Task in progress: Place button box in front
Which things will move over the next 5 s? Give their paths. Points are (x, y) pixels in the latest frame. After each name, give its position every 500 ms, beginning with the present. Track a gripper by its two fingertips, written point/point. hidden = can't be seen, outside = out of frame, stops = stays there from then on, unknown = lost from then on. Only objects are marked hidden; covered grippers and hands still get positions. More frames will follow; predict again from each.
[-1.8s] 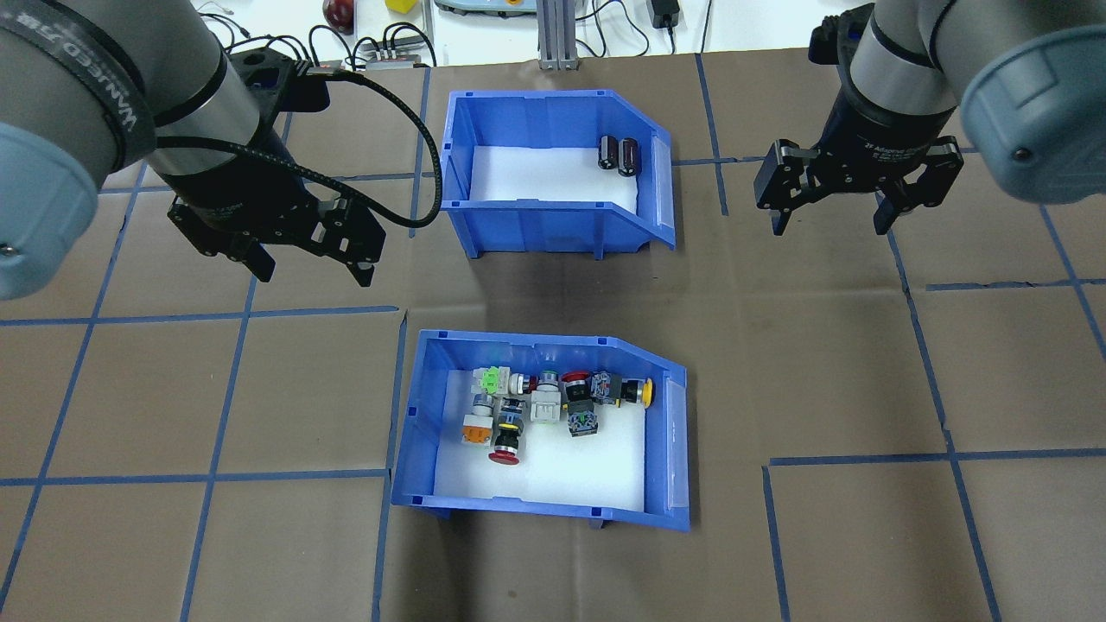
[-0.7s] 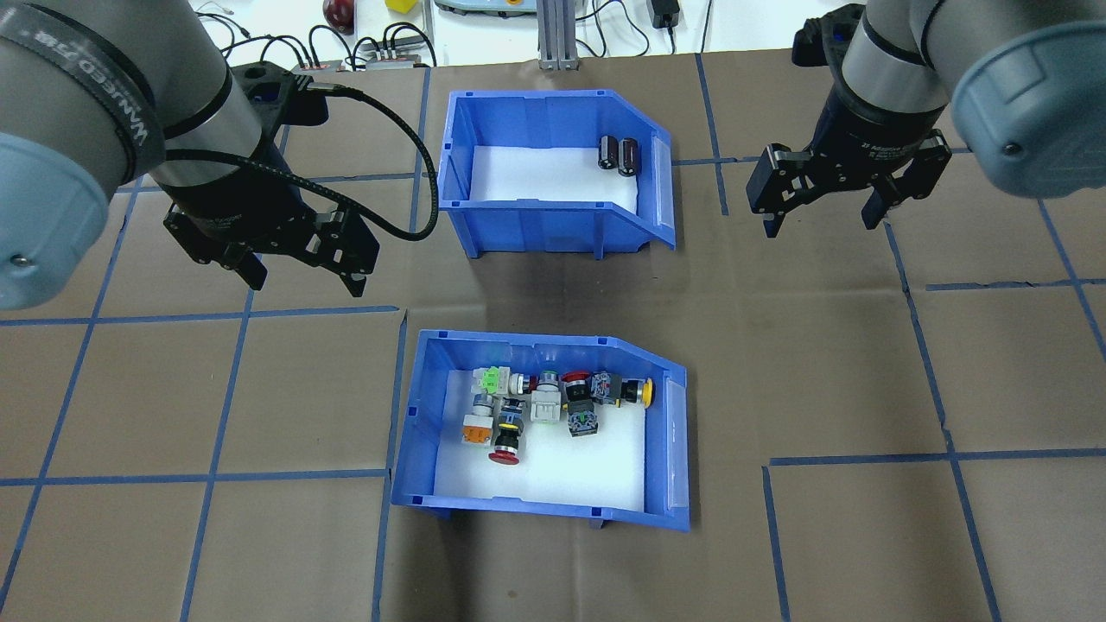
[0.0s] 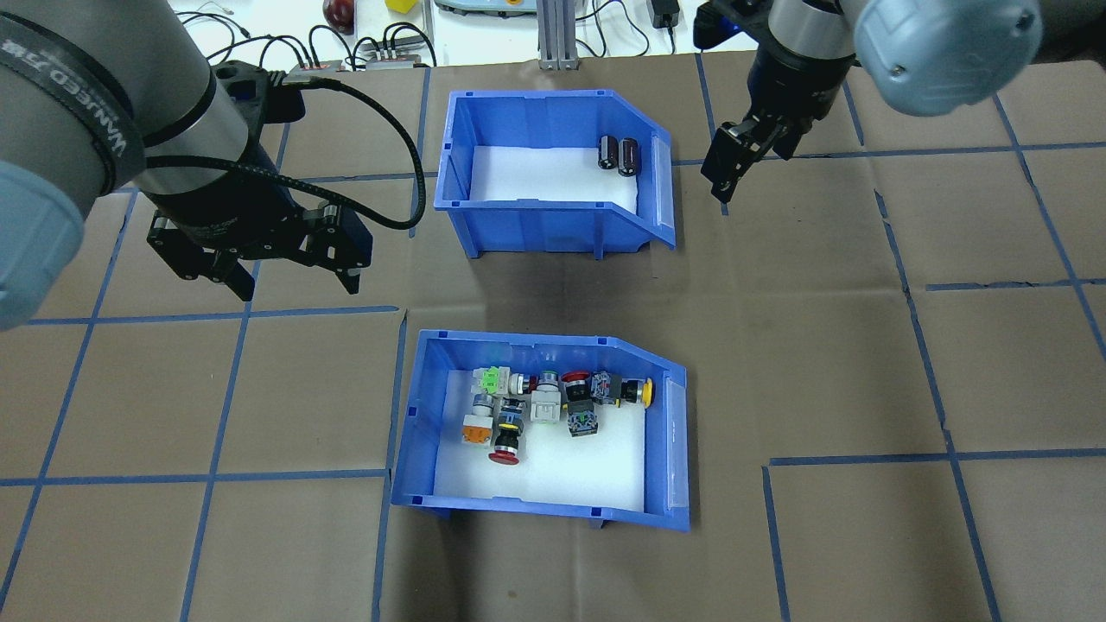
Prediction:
blue bin with push buttons: (544, 427) (544, 427) (544, 427) (544, 427) (544, 427) (544, 427) (544, 427) (543, 424) (551, 391) (564, 298) (583, 196)
blue bin with black capacitors: (555, 173) (555, 173) (555, 173) (555, 173) (555, 173) (558, 167) (580, 141) (680, 111) (798, 133) (862, 181) (881, 222)
robot's left gripper: (255, 291)/(351, 285) (274, 353)/(362, 301) (320, 488)/(373, 403) (411, 538)/(444, 451) (453, 542)/(479, 462) (457, 519)/(479, 448) (488, 511)/(502, 465) (519, 498)/(519, 498) (538, 494)/(538, 494) (546, 381)/(546, 381) (578, 239)/(578, 239)
robot's right gripper: (722, 197)/(780, 159) (659, 163)/(684, 109) (577, 193)/(584, 138) (525, 243)/(527, 190) (526, 235)/(527, 215) (539, 218)/(539, 213) (572, 179)/(572, 175) (676, 144)/(675, 140) (808, 168)/(807, 163) (879, 227)/(878, 222) (893, 274)/(892, 269)

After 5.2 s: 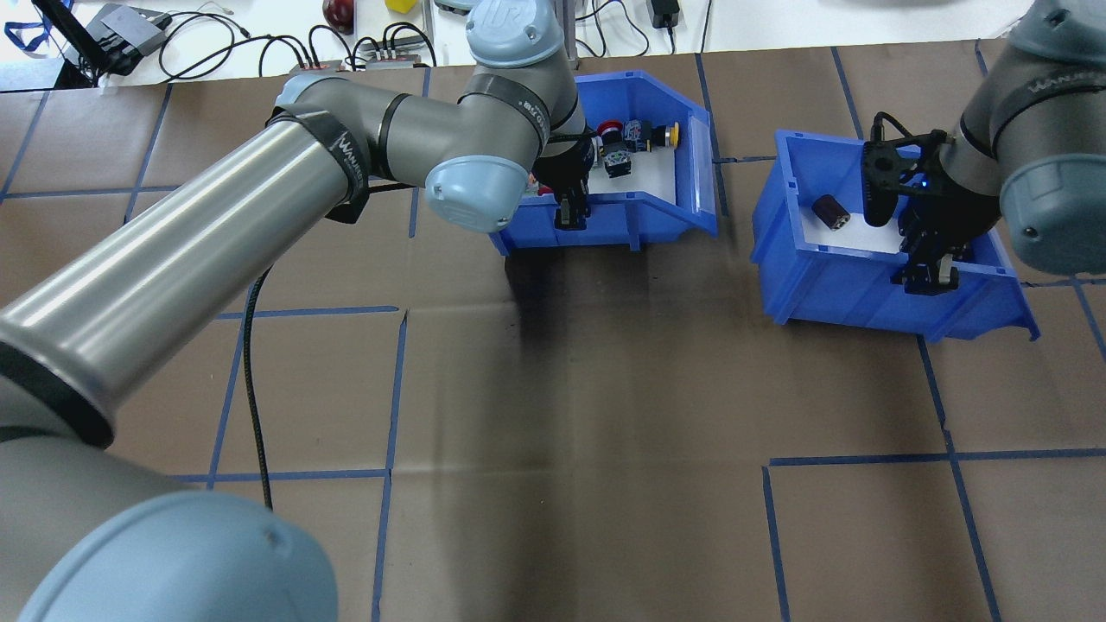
blue bin with push buttons: (591, 162) (563, 146) (554, 154) (557, 165) stops
blue bin with black capacitors: (887, 235) (895, 256) (889, 283) (875, 306) (862, 323) (819, 340) (751, 346) (693, 352) (648, 362) (629, 364) (624, 362)
robot's left gripper: (584, 218)/(585, 212) (562, 188)/(562, 178) (557, 197)/(556, 182) (570, 206)/(569, 185) (575, 220)/(580, 179) (512, 221)/(555, 165) (378, 236)/(466, 205) (277, 288)/(369, 288) (264, 328)/(354, 330) (229, 332)/(322, 335) (233, 332)/(325, 334)
robot's right gripper: (899, 283)/(898, 278) (917, 311)/(916, 305) (913, 348)/(912, 341) (906, 377)/(904, 370) (881, 396)/(880, 388) (825, 415)/(823, 406) (745, 430)/(745, 421) (678, 433)/(677, 423) (635, 440)/(635, 429) (619, 467)/(620, 403) (612, 447)/(615, 370)

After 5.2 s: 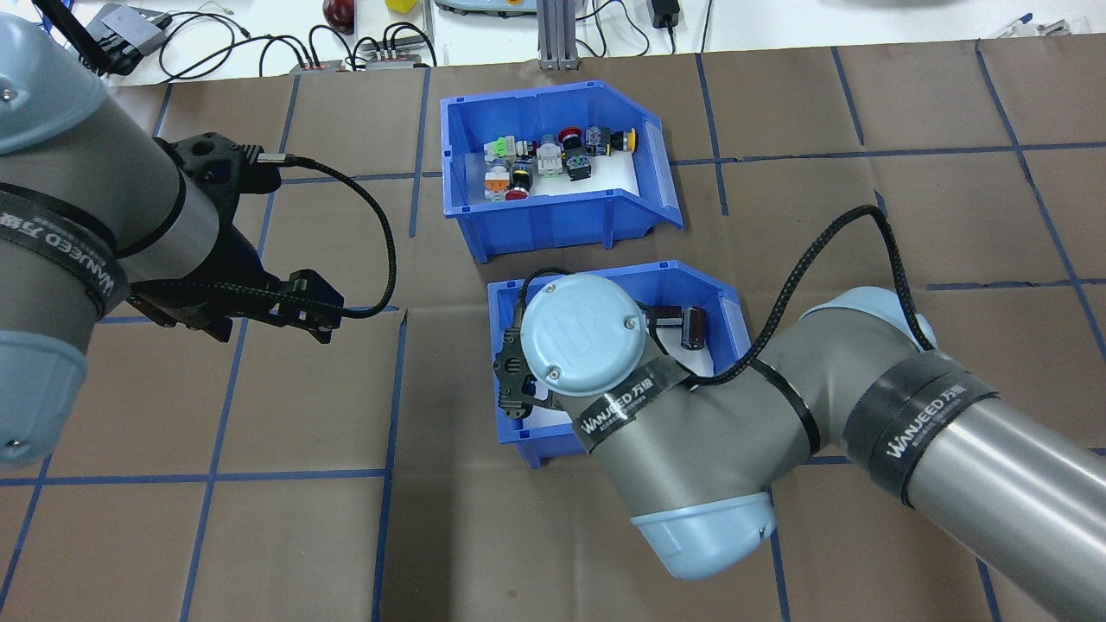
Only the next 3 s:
robot's right gripper: (616, 433)/(619, 356) (675, 383)/(689, 303) (753, 315)/(791, 245) (792, 280)/(869, 246) (802, 260)/(901, 262) stops

